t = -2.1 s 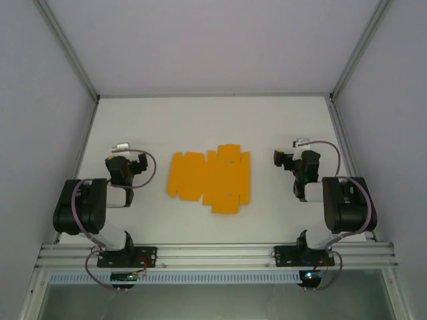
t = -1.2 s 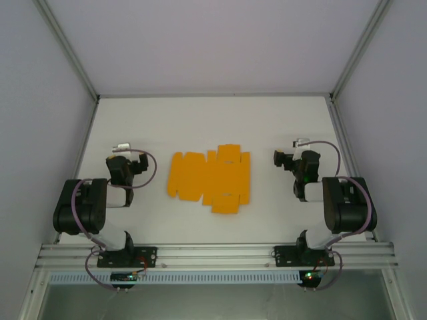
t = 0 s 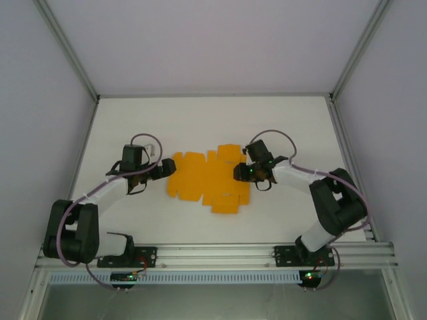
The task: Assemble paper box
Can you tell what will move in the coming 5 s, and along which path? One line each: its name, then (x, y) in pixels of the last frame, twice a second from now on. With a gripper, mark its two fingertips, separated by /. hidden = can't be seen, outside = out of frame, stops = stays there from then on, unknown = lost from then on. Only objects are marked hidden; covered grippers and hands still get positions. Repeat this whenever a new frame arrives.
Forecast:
orange paper box: (211, 178) (208, 175) (208, 173) (206, 153) (204, 153) (205, 157) (211, 173) (210, 178) (209, 179) (208, 179) (207, 182)
robot's left gripper: (155, 169)/(173, 164) (171, 174)/(184, 170) (182, 163)/(182, 163) (173, 152)/(174, 151) (173, 152)/(173, 152) (166, 155)/(171, 153) (146, 169)/(164, 161) (167, 139)/(182, 131) (192, 141)/(200, 137) (201, 145)/(206, 142) (201, 148)/(206, 145)
robot's right gripper: (235, 173)/(242, 174) (232, 173)/(238, 173) (230, 171)/(240, 169) (241, 159)/(252, 158) (240, 160)/(244, 159) (243, 158)/(243, 158) (240, 167)/(240, 167) (229, 157)/(229, 157) (228, 151)/(228, 151) (227, 151)/(227, 151) (227, 156)/(227, 155)

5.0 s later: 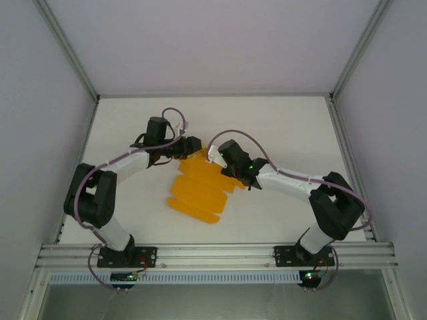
orange paper box: (207, 182) (206, 176) (205, 173) (204, 171) (208, 172) (212, 169) stops
robot's left gripper: (201, 148)/(206, 145) (154, 163)/(171, 155) (167, 170)/(183, 165) (182, 166)/(192, 163) (175, 164)/(190, 160) (144, 144)/(163, 136) (153, 141)/(170, 136) (180, 155)/(190, 156) (186, 154)/(196, 157) (192, 152)/(197, 153) (194, 148)/(196, 148)
robot's right gripper: (227, 155)/(227, 155) (228, 150)/(228, 150) (227, 148)/(227, 148) (223, 150)/(223, 150) (227, 147)/(227, 147) (222, 142)/(222, 142) (222, 138)/(222, 137) (224, 138)/(224, 138) (223, 141)/(223, 141) (222, 144)/(222, 143) (223, 145)/(223, 145)

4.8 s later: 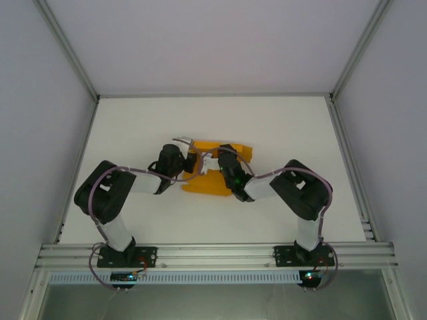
orange paper box: (213, 167) (213, 167) (213, 167) (209, 163) (206, 161) (199, 161) (197, 162) (198, 169) stops
robot's left gripper: (194, 150)/(195, 151) (195, 147)/(196, 147) (195, 147)/(196, 147) (185, 144)/(186, 144) (191, 147)/(192, 147) (184, 145)/(184, 145) (183, 144)/(184, 144) (178, 158)/(186, 156) (181, 156)/(189, 155) (185, 154)/(186, 154) (181, 152)/(182, 152)
robot's right gripper: (223, 144)/(223, 144) (224, 145)/(224, 145) (222, 145)/(222, 145) (232, 146)/(249, 127) (232, 150)/(237, 146) (225, 150)/(226, 150) (224, 150)/(225, 150) (225, 162)/(225, 162) (227, 161)/(227, 161) (231, 157)/(232, 157) (231, 138)/(252, 131)

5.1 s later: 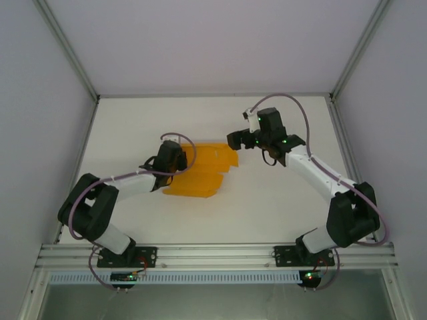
robot's left gripper: (180, 152)/(182, 152) (182, 152)/(183, 152) (184, 151)/(185, 151) (184, 148)/(185, 148) (187, 150)/(188, 150) (187, 151)/(188, 151) (185, 151)/(186, 151) (186, 149)/(187, 149) (186, 149)/(187, 149) (183, 151)/(184, 151) (187, 160)/(188, 160)
robot's right gripper: (230, 136)/(251, 129) (214, 150)/(233, 140) (215, 144)/(237, 135) (238, 171)/(260, 164) (229, 161)/(249, 152) (219, 162)/(238, 150) (250, 153)/(271, 146) (244, 155)/(255, 151) (220, 162)/(226, 158) (214, 159)/(222, 155) (221, 160)/(224, 160)

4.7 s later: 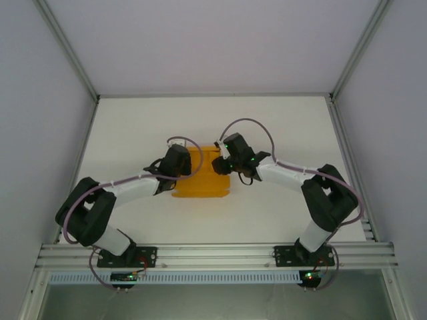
orange paper box: (202, 172) (207, 172) (213, 171) (216, 170) (217, 170) (210, 167) (204, 180) (203, 189) (207, 187) stops
robot's left gripper: (184, 156)/(185, 156) (190, 160)/(192, 160) (194, 159)/(195, 159) (196, 158)/(197, 158) (199, 158)/(200, 158) (194, 154)/(195, 154) (200, 155)/(200, 156) (203, 171)/(204, 172) (206, 159)/(209, 173) (193, 120)/(211, 139) (133, 167)/(155, 159)
robot's right gripper: (214, 162)/(221, 159) (225, 159)/(227, 158) (227, 156)/(232, 156) (232, 155)/(233, 155) (232, 155)/(237, 155) (222, 142)/(244, 139) (256, 150)/(279, 151) (267, 162)/(289, 167) (266, 163)/(288, 169) (253, 159)/(275, 158) (207, 172)/(213, 160)

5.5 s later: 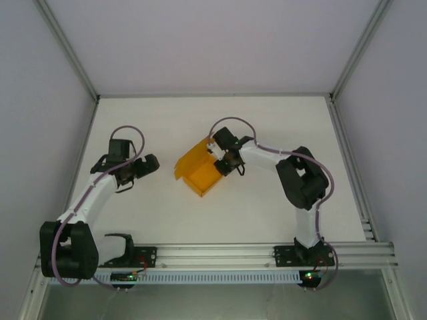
orange paper box: (202, 168) (212, 168) (212, 169) (212, 169) (213, 169) (213, 167) (213, 158) (213, 146) (211, 146) (207, 157) (205, 161)
robot's left gripper: (133, 172)/(153, 162) (134, 170)/(154, 160) (155, 153)/(176, 154) (181, 141)/(195, 153) (189, 155)/(193, 159) (190, 156)/(190, 156) (191, 143)/(191, 144) (197, 133)/(197, 133) (197, 139)/(197, 139) (189, 152)/(195, 152) (167, 152)/(189, 147)
robot's right gripper: (220, 167)/(223, 166) (230, 183)/(235, 183) (228, 165)/(249, 160) (228, 152)/(240, 136) (233, 158)/(238, 148) (234, 155)/(235, 152) (231, 140)/(231, 140) (228, 130)/(228, 130) (227, 138)/(227, 138) (222, 148)/(222, 148) (222, 152)/(222, 152)

